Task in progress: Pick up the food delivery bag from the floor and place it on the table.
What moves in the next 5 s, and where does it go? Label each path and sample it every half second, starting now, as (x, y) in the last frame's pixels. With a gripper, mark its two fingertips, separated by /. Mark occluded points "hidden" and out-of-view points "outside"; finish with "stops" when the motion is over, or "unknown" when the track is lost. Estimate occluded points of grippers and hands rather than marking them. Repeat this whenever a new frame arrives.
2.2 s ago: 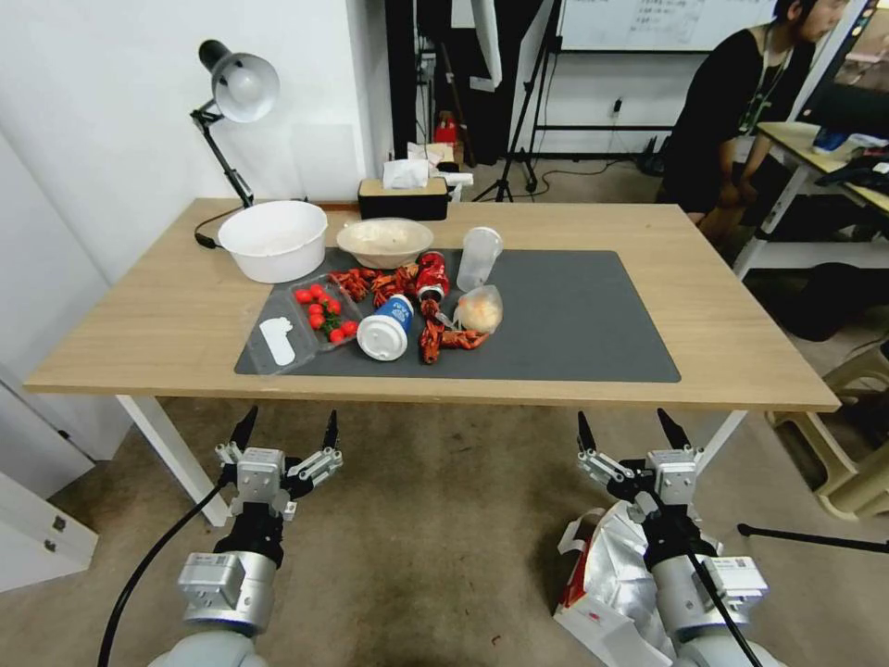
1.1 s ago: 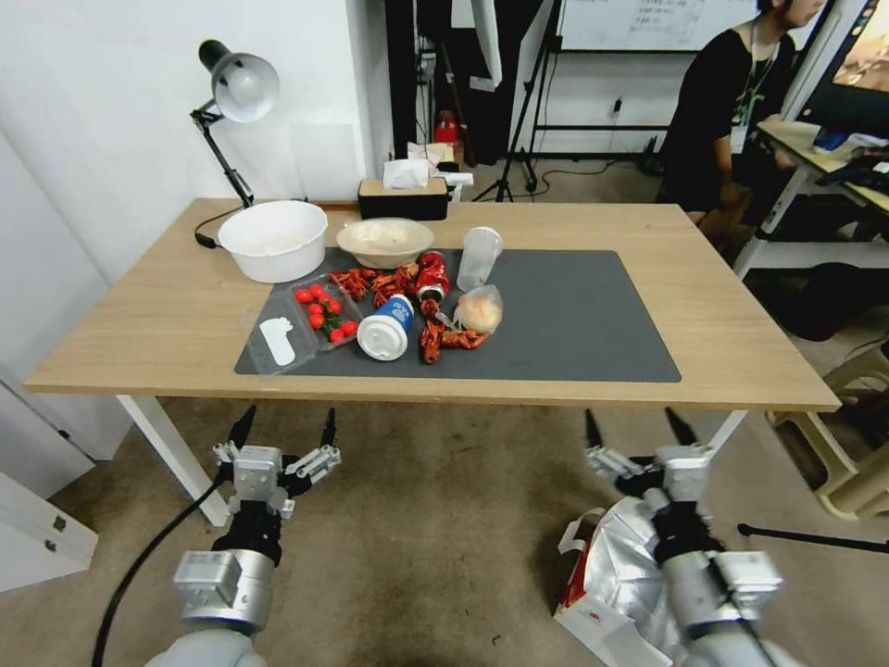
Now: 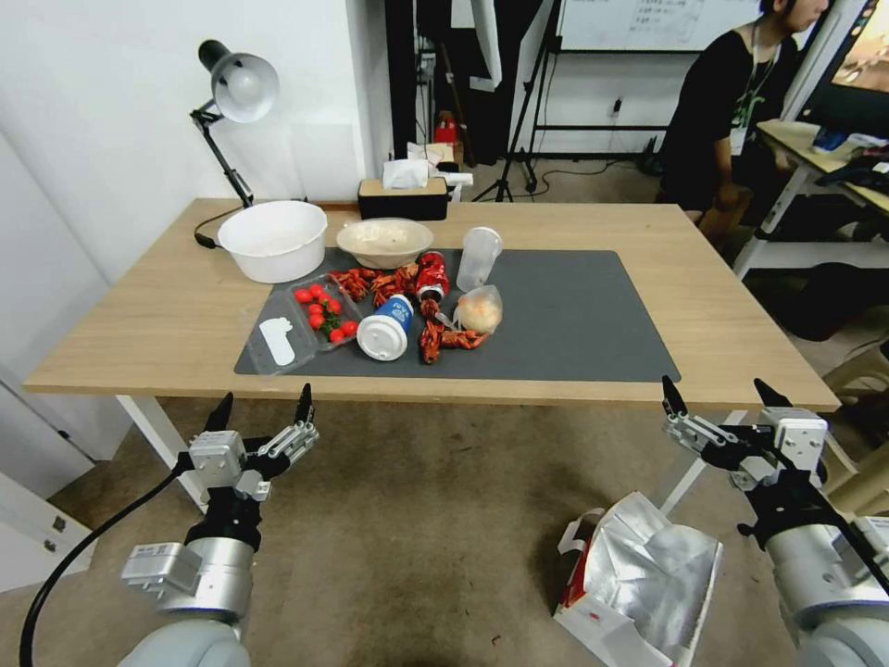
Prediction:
red and white food delivery bag: (639, 586) (641, 585) (645, 583) (648, 580) (651, 577) (654, 574) (658, 571) (662, 567) (667, 564) (671, 561) (675, 557)

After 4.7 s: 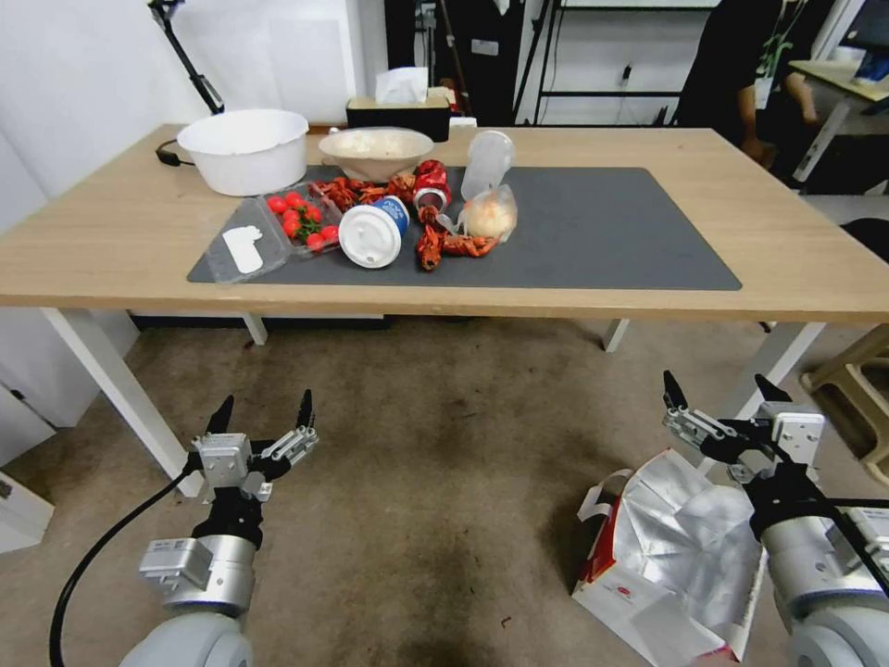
red and white food delivery bag: (672, 560) (676, 556) (681, 553) (685, 549) (689, 546) (695, 542) (702, 538) (711, 533) stops
robot's right gripper: (757, 377)/(669, 373) (755, 376)/(667, 373) (755, 375)/(667, 372) (755, 375)/(667, 372) (753, 374)/(666, 371) (754, 374)/(666, 370) (755, 374)/(667, 371) (755, 374)/(667, 371) (754, 375)/(667, 371) (760, 378)/(672, 374) (844, 432)/(746, 416)

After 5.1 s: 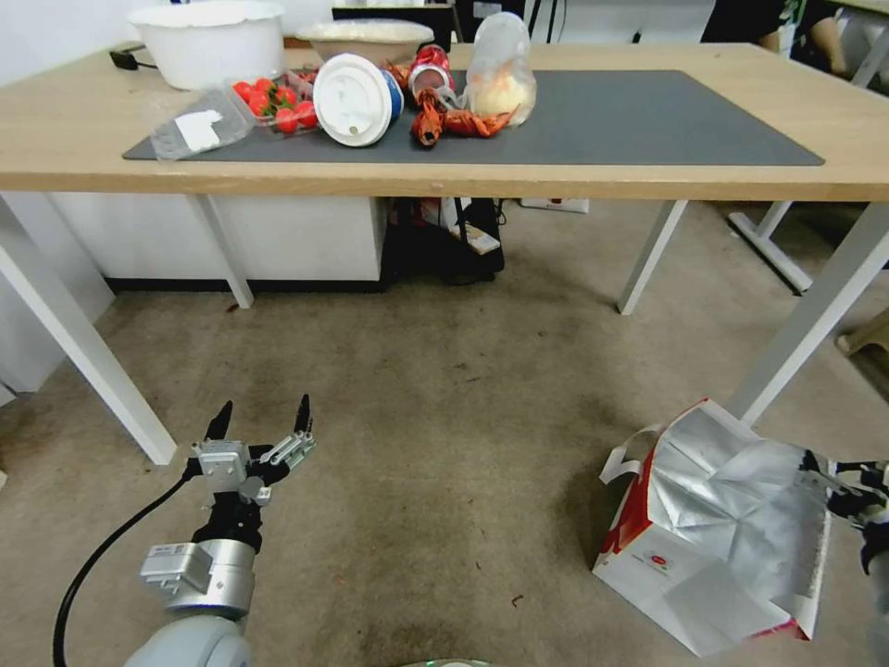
red and white food delivery bag: (714, 531) (714, 531) (714, 531) (714, 531) (714, 531) (692, 510) (643, 491) (601, 496) (610, 503) (619, 509) (628, 516)
robot's right gripper: (872, 451)/(772, 430) outside/(808, 464) (865, 518)/(783, 482) (835, 515)/(785, 492) (813, 505)/(808, 503) (773, 467)/(773, 467) (735, 435)/(735, 435) (674, 385)/(674, 385) (595, 345)/(595, 345) (572, 382)/(572, 383) (595, 395)/(595, 395)

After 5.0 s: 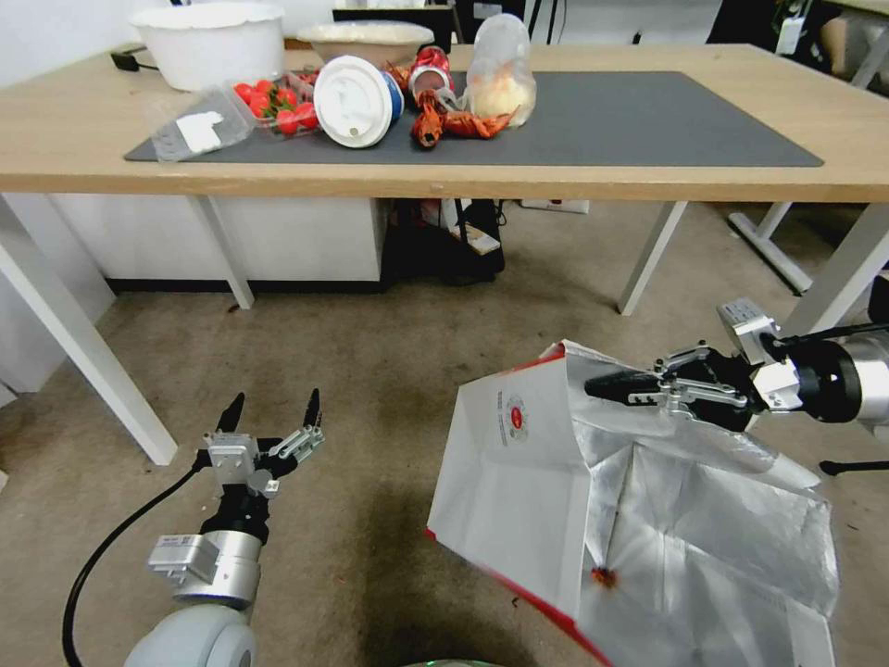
red and white food delivery bag: (628, 516) (628, 526) (632, 535) stops

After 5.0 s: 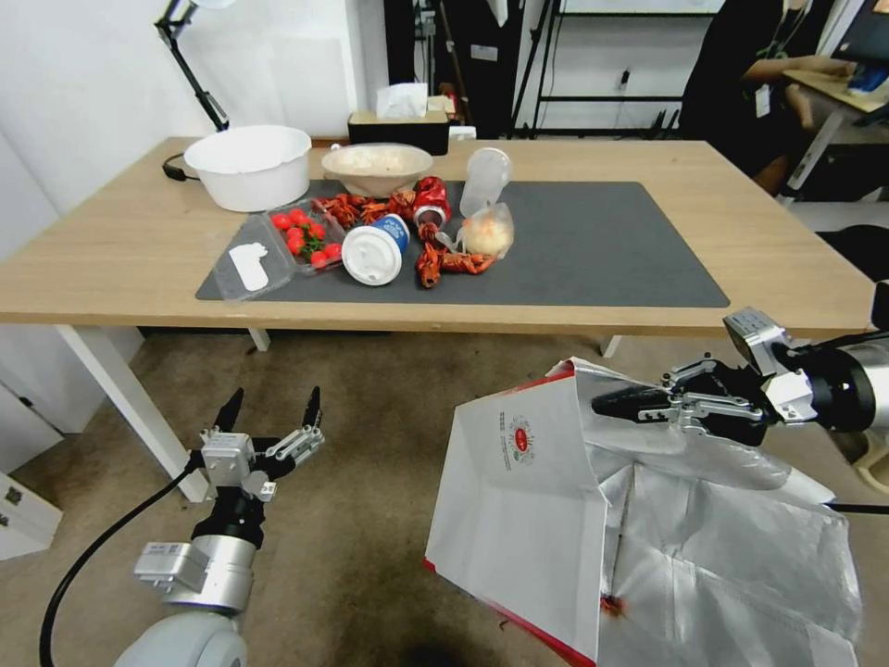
red and white food delivery bag: (638, 534) (638, 532) (638, 532) (638, 532) (638, 531) (638, 531) (638, 531) (638, 530) (637, 529) (633, 510) (624, 411)
robot's right gripper: (601, 409)/(601, 409) (602, 407)/(602, 408) (602, 406)/(603, 406) (603, 405)/(603, 405) (603, 405)/(603, 405) (603, 405)/(603, 406) (603, 404)/(603, 405) (603, 404)/(603, 404) (603, 404)/(604, 404) (600, 396)/(600, 396) (636, 242)/(636, 242)

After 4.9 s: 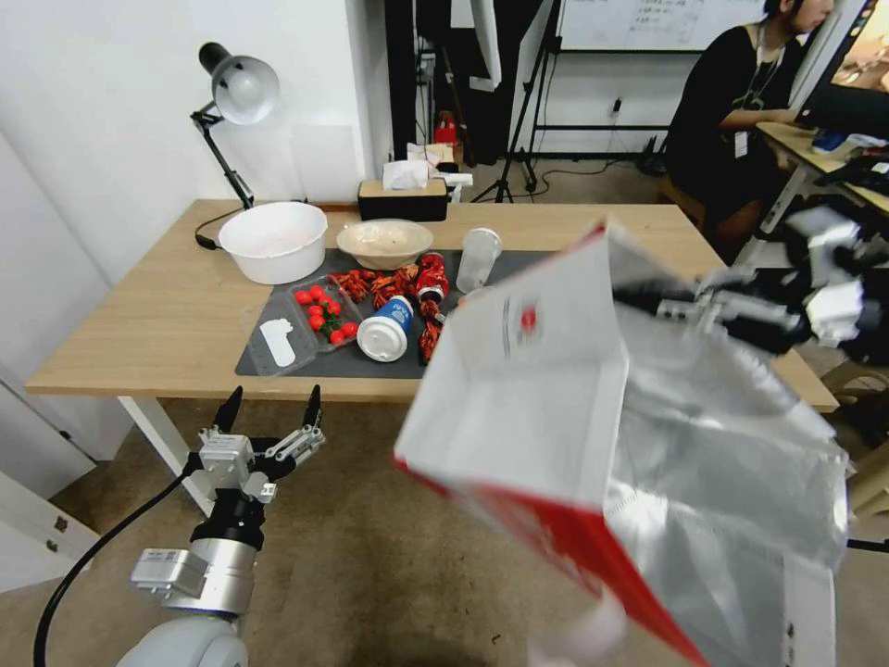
red and white food delivery bag: (628, 442) (616, 308) (629, 277) (644, 283) (651, 277) (643, 270) (630, 264) (618, 258) stops
robot's left gripper: (245, 387)/(319, 386) (249, 386)/(322, 386) (254, 386)/(327, 387) (254, 388)/(328, 388) (256, 389)/(329, 389) stops
robot's right gripper: (620, 295)/(620, 295) (660, 155)/(660, 155) (697, 160)/(697, 160) (721, 180)/(721, 180) (733, 187)/(733, 187) (742, 205)/(742, 205) (752, 196)/(746, 195) (820, 151)/(775, 149) (759, 191)/(696, 204) (717, 266)/(645, 292) (710, 394)/(636, 403)

